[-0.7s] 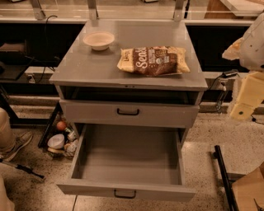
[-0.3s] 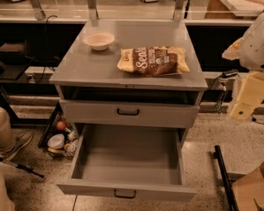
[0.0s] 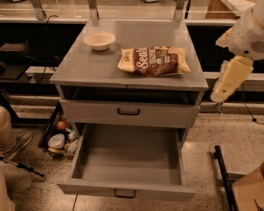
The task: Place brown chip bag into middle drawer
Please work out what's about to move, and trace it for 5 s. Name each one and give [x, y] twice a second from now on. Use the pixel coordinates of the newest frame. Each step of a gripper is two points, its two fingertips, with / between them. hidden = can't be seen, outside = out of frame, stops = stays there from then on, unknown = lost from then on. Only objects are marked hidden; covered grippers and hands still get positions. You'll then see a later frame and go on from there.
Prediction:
brown chip bag: [153, 61] [153, 61] [153, 61] [153, 61] [155, 60] [163, 57] [175, 64] [185, 72] [184, 74] [183, 91] [180, 122]
robot gripper: [217, 101]/[213, 96] [189, 80]/[185, 75] [166, 74]/[165, 66] [152, 75]/[152, 63] [151, 72]/[151, 64] [162, 61]/[162, 56] [175, 65]/[175, 62] [185, 74]/[183, 70] [184, 75]/[183, 72] [183, 93]/[181, 89] [178, 123]/[177, 120]

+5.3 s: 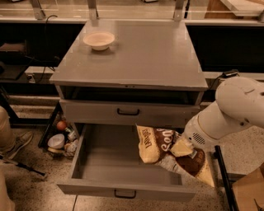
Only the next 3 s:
brown chip bag: [174, 152] [169, 155] [155, 162] [139, 158] [124, 154] [110, 154] [101, 160]
robot gripper: [173, 154]/[172, 150] [168, 156]/[167, 153] [155, 163]/[154, 159] [140, 159]/[139, 156] [125, 155]/[124, 152] [111, 154]/[111, 149] [99, 157]/[102, 148]

